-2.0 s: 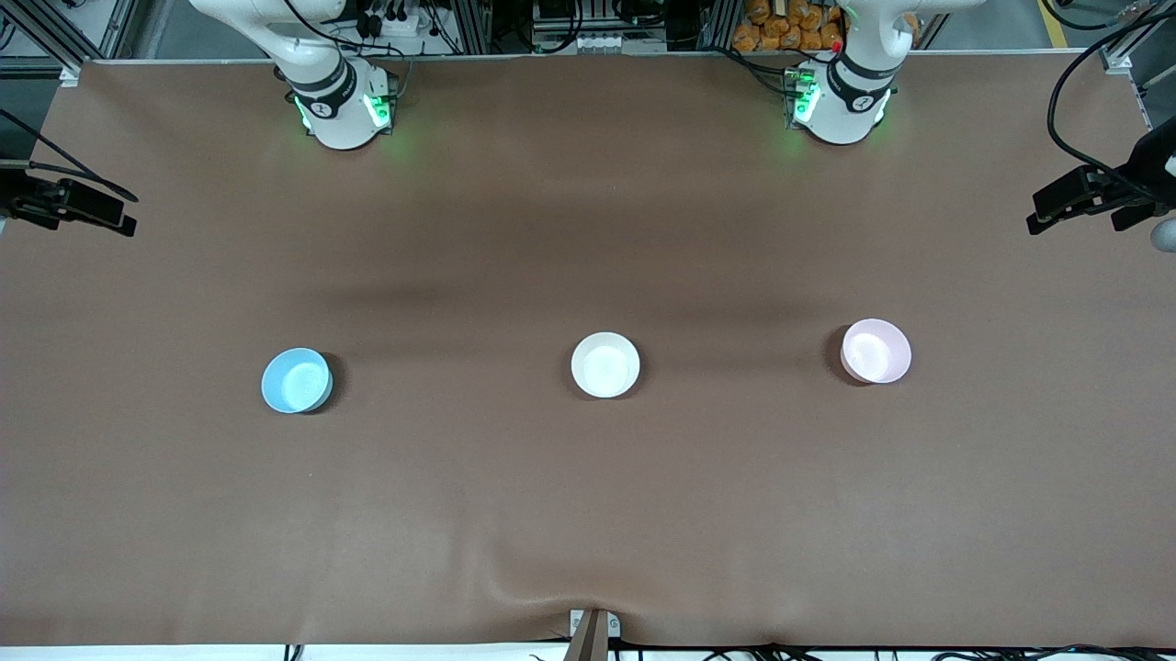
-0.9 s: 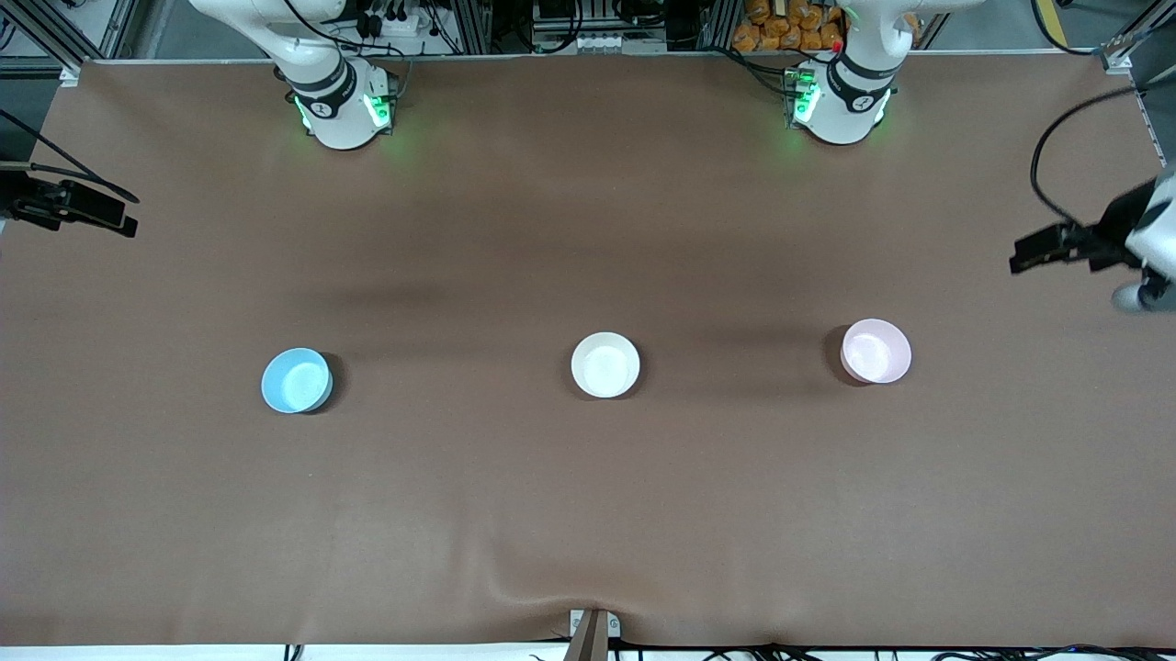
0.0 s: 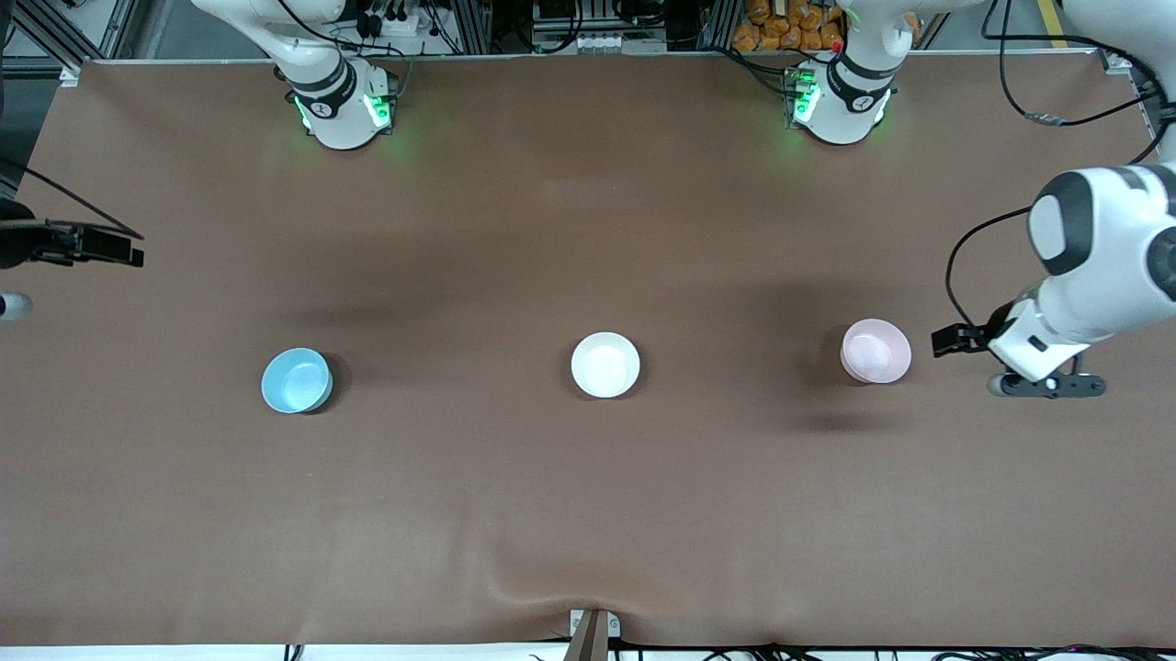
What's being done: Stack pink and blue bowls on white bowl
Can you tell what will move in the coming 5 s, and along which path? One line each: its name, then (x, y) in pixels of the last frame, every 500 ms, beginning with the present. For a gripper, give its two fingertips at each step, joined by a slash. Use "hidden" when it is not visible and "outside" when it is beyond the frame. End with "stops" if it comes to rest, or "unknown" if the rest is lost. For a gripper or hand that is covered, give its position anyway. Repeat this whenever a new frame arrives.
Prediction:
pink bowl: (876, 351) (876, 351) (876, 351) (876, 351) (876, 351) (875, 359) (858, 369) (759, 365) (649, 343) (624, 352) (603, 360)
robot's left gripper: (938, 352)/(996, 353) (912, 355)/(963, 360) (904, 356)/(945, 362) (902, 358)/(932, 363) (906, 360)/(918, 362) (909, 367)/(910, 367) (903, 375)/(904, 375) (793, 365)/(794, 365) (673, 342)/(674, 342) (635, 353)/(636, 353) (636, 357)/(637, 357)
robot's right gripper: (75, 259)/(139, 260) (72, 272)/(137, 271) (34, 232)/(107, 233) (76, 227)/(150, 224) (68, 224)/(142, 222) (53, 220)/(126, 221) (69, 219)/(140, 223) (58, 214)/(128, 220) (64, 216)/(133, 222) (83, 235)/(149, 241) (130, 291)/(190, 297)

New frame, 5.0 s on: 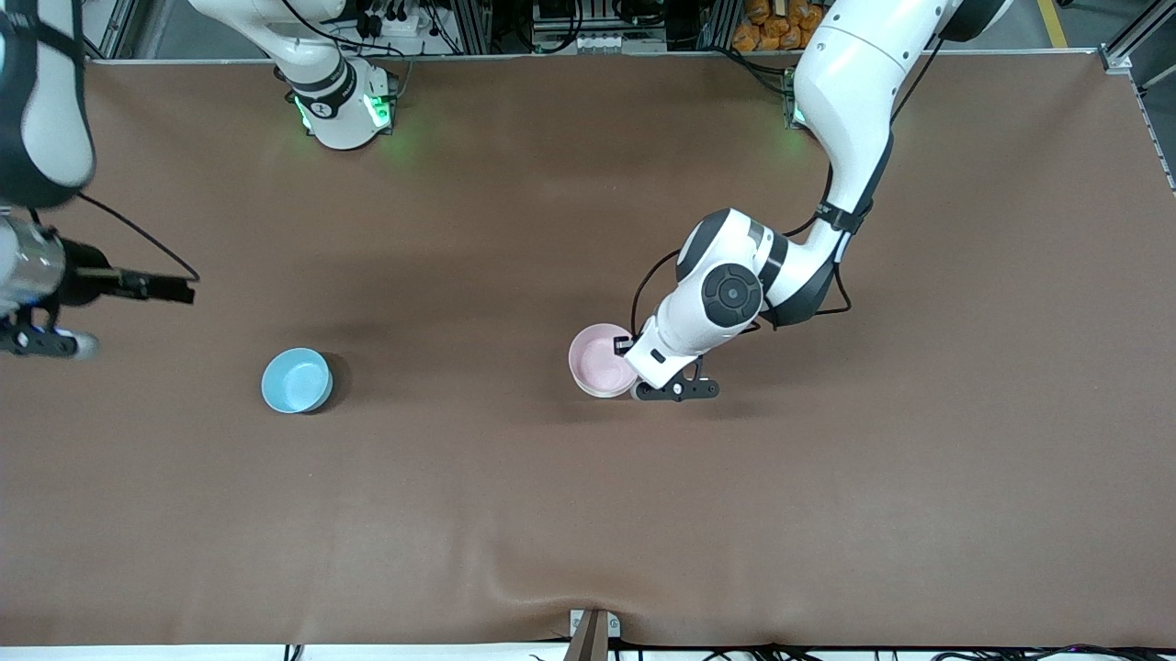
blue bowl: (296, 380) (296, 380) (296, 380) (296, 380) (309, 376) (334, 369) (434, 363) (502, 360) (564, 358) (602, 357) (605, 364)
robot's left gripper: (636, 357)/(637, 357) (637, 357)/(638, 357) (631, 358)/(641, 358) (640, 384)/(684, 381) (725, 411)/(780, 403) (825, 411)/(884, 409) (919, 361)/(986, 361) (984, 275)/(1061, 273) (1013, 232)/(1094, 232) (1027, 236)/(1105, 235) (1031, 236)/(1109, 235)
robot's right gripper: (130, 291)/(190, 297) (187, 347)/(239, 354) (232, 366)/(278, 373) (265, 367)/(293, 373) (283, 372)/(284, 372) (309, 363)/(310, 363) (409, 352)/(410, 352) (493, 344)/(494, 345) (557, 345)/(559, 346) (580, 341)/(581, 342) (561, 346)/(583, 359)

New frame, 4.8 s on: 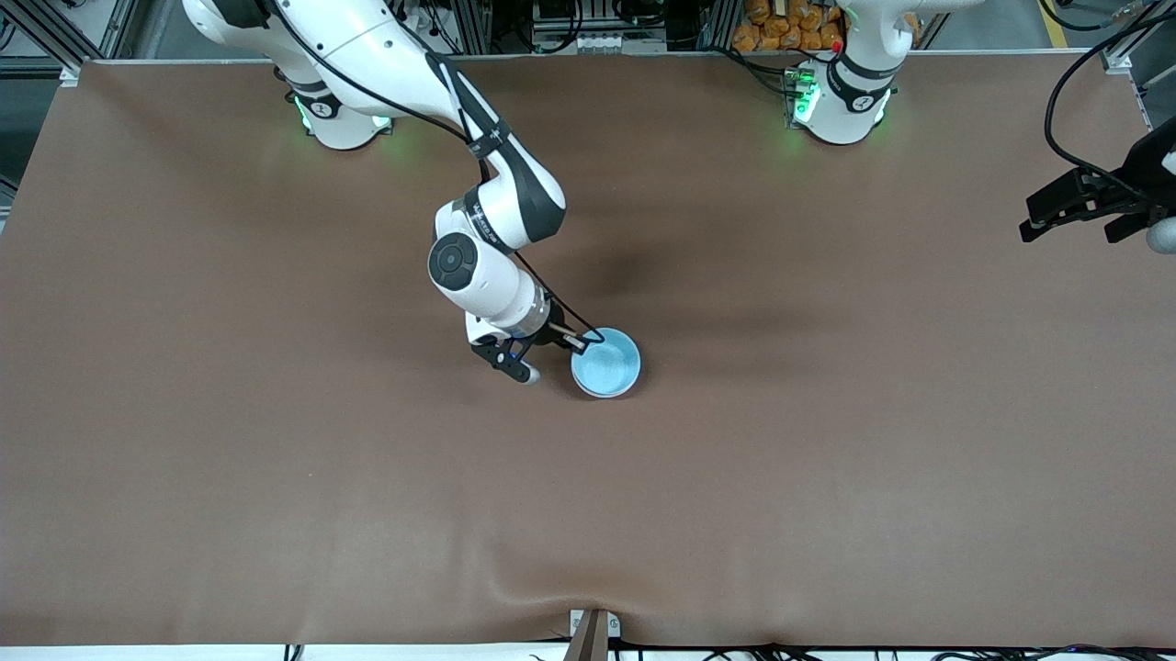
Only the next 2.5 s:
robot's right gripper: (574, 344)/(583, 349) (487, 344)/(529, 364) (286, 333)/(333, 345) (162, 283)/(220, 287) (80, 236)/(147, 235) (74, 235)/(143, 234)

